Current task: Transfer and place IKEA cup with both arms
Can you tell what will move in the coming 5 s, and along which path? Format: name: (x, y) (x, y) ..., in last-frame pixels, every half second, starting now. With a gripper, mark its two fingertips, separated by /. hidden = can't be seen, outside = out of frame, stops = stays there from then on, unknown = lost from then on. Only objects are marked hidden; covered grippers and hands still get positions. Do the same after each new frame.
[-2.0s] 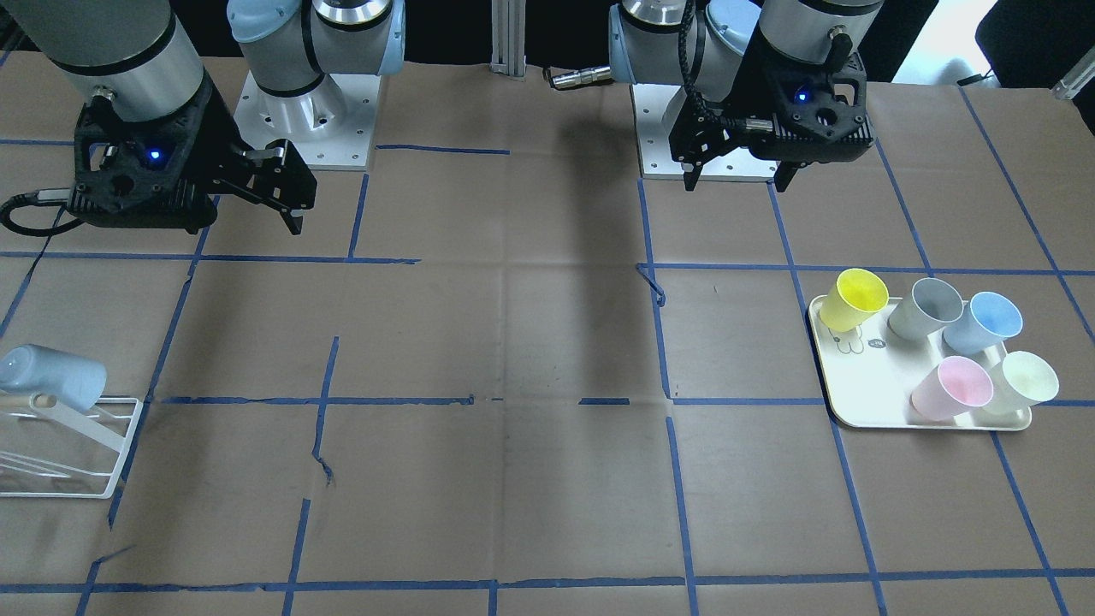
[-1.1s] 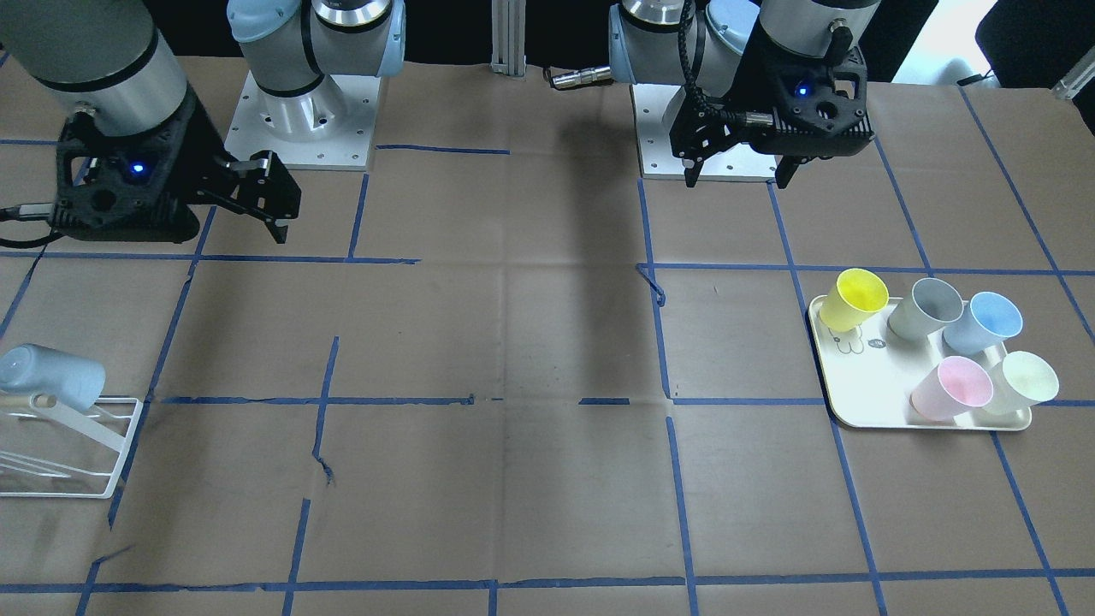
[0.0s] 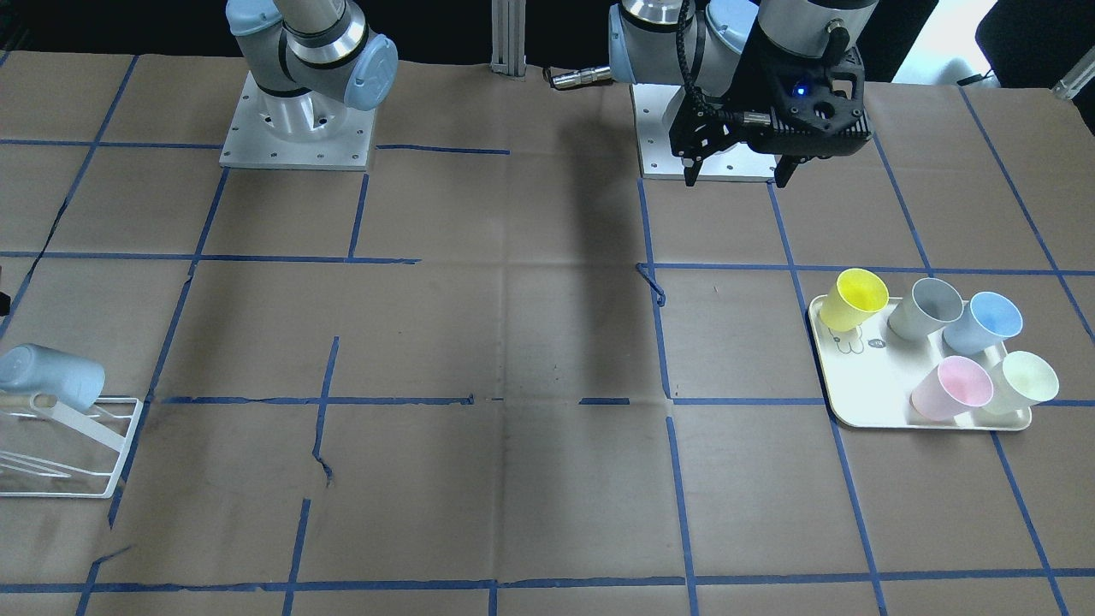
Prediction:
light blue cup: (53, 375) (53, 375) (53, 375) (53, 375) (51, 380) (53, 379) (54, 378) (51, 377) (45, 371) (50, 329) (56, 288)
robot's right gripper: (9, 305)/outside (56, 338)/outside (84, 347)/(7, 360) (87, 356)/(11, 367) (72, 366)/outside (68, 368)/(2, 376) (74, 367)/(6, 376) (66, 367)/(7, 375) (53, 361)/outside (34, 335)/outside (6, 274)/outside

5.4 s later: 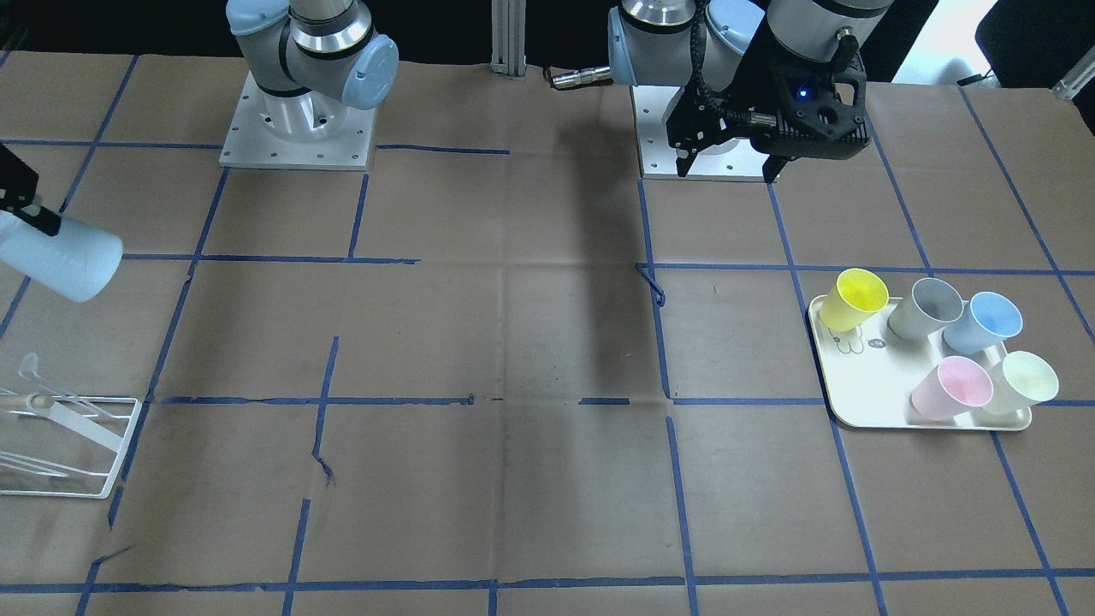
light blue cup: (60, 255) (190, 207) (315, 189) (436, 193) (509, 195) (510, 196) (511, 196) (515, 195) (522, 192) (530, 189) (632, 245)
robot's left gripper: (761, 179)/(683, 173) (744, 174)/(680, 148) (694, 179)/(650, 138) (634, 175)/(611, 122) (621, 184)/(606, 119) (571, 191)/(550, 124) (536, 182)/(515, 130) (518, 160)/(516, 155) (517, 157)/(517, 155) (532, 159)/(531, 156) (614, 223)/(612, 222)
robot's right gripper: (59, 229)/(3, 247) (182, 177)/(154, 215) (298, 159)/(294, 207) (443, 175)/(445, 218) (478, 174)/(480, 214) (479, 174)/(480, 214) (478, 175)/(480, 215) (478, 175)/(480, 215) (467, 166)/(471, 221) (456, 161)/(457, 220) (422, 190)/(394, 241)

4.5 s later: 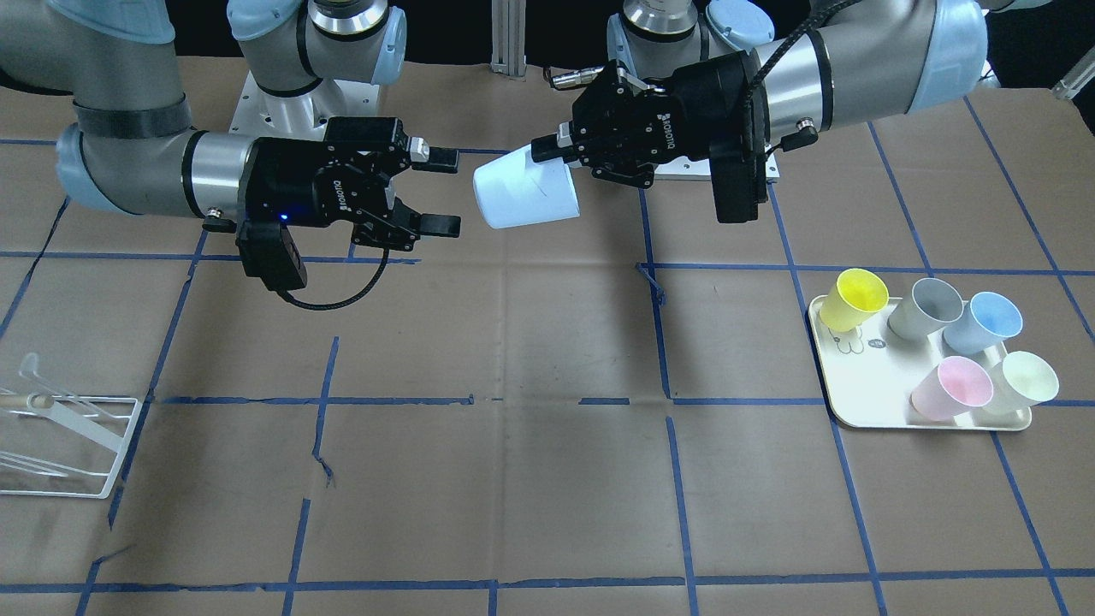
light blue cup: (529, 188) (631, 245) (733, 301) (827, 352) (860, 360) (882, 365) (878, 362) stops
robot's left gripper: (532, 158)/(531, 156) (613, 222)/(611, 221) (730, 292)/(727, 292) (810, 342)/(807, 342) (858, 357)/(856, 357) (865, 359)/(863, 359) (855, 357)/(853, 357) (855, 360)/(851, 360) (880, 358)/(844, 358) (888, 324)/(824, 323) (830, 269)/(756, 267)
robot's right gripper: (456, 161)/(458, 220) (423, 188)/(395, 240) (337, 245)/(271, 268) (296, 250)/(208, 249) (289, 252)/(199, 246) (290, 254)/(201, 249) (289, 255)/(199, 250) (285, 254)/(195, 248) (288, 254)/(198, 248) (290, 250)/(202, 243) (292, 248)/(204, 242)

